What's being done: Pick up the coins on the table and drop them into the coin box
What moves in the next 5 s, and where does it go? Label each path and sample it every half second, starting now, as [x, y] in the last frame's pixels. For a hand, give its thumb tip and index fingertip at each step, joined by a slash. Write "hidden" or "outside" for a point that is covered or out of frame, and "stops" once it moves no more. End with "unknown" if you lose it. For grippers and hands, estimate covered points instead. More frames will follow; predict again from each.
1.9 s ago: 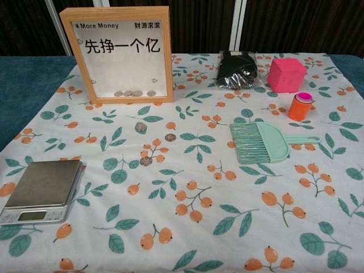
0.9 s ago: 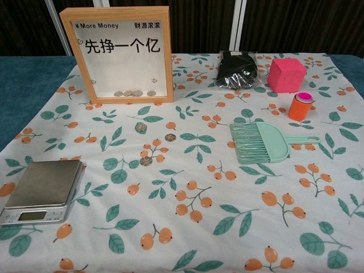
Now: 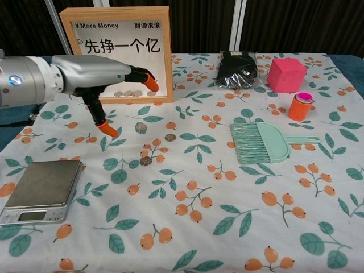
five-fingered robot hand: [118, 136]/[157, 90] [134, 154]/[177, 113] [142, 157]/[183, 117] [143, 161]/[179, 124] [144, 162]/[179, 127] [145, 162]/[179, 127] [146, 163]/[180, 129] stops

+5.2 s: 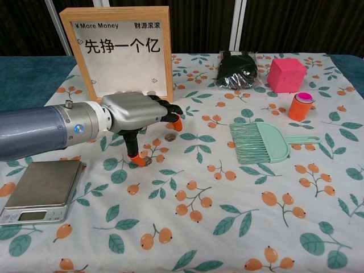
silver coin: [146, 161] [146, 161] [146, 161] [146, 162] [146, 162] [146, 161] [146, 161] [144, 161] [140, 161] [140, 149] [143, 126]
five-fingered robot hand: [145, 165]/[180, 131] [145, 165]/[179, 132] [146, 166]/[177, 135] [146, 167]/[170, 141] [145, 167]/[163, 148] [144, 165]/[156, 150] [143, 164]/[149, 155] [143, 165]/[146, 158] [142, 163]/[139, 160] [143, 152]/[139, 148] [146, 130]/[143, 125]

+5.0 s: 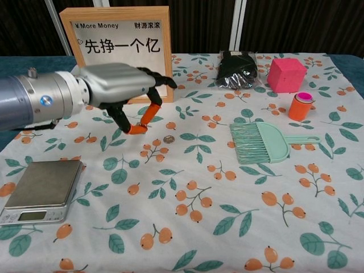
silver coin: [143, 126] [130, 32] hidden hidden hidden hidden hidden hidden [111, 1] [113, 2] [126, 58]
five-fingered robot hand: [146, 130]/[143, 125] [131, 38]/[126, 31] outside outside outside outside outside [114, 2]/[117, 1] [111, 3]/[114, 3] [112, 2]/[117, 5] [106, 0]/[118, 5]

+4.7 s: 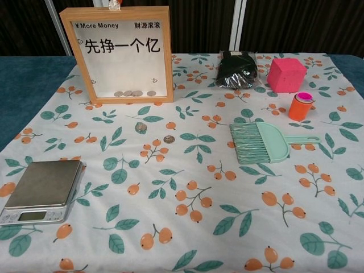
silver coin: [114, 5] [134, 93] [134, 93] [134, 93] [134, 93] hidden hidden hidden hidden hidden hidden
five-fingered robot hand: [111, 0]/[118, 4] [102, 0]/[118, 6] outside [100, 20]/[142, 0] [135, 80]/[171, 50] [155, 129]/[189, 100] [162, 140]/[190, 115] [170, 138]/[191, 117] [174, 139]/[191, 122] [171, 141]/[187, 122] [169, 142]/[185, 122]

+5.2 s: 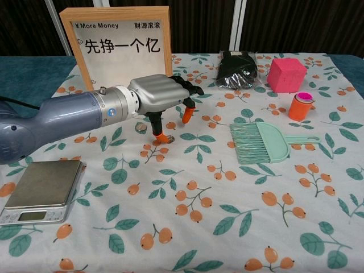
silver coin: [169, 139] [169, 139] [169, 139] [169, 139] [169, 139] [169, 139] [169, 137] [172, 137] [176, 137] stops
five-fingered robot hand: [168, 142]/[184, 122] [169, 142]/[184, 122] [170, 142]/[184, 123] [168, 142]/[182, 124] [168, 141]/[183, 122] [166, 142]/[181, 123] [166, 138]/[177, 127] [169, 137]/[180, 128] [172, 136]/[181, 131] [174, 137]/[181, 133] [174, 139]/[178, 134]

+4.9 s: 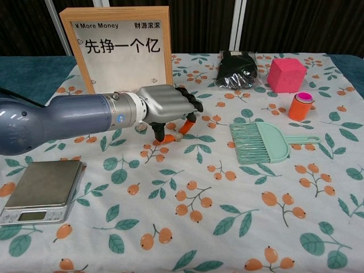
silver coin: [178, 137] [171, 139] [173, 127] [173, 100] [171, 51] hidden hidden hidden hidden [106, 2] [107, 4]
five-fingered robot hand: [175, 138]/[180, 134] [173, 142]/[168, 137] [175, 129]/[169, 125] [176, 103]/[168, 98] [175, 54]/[165, 48] outside outside outside [112, 2]/[110, 0] [109, 6]/[107, 1] [110, 9]/[107, 3]

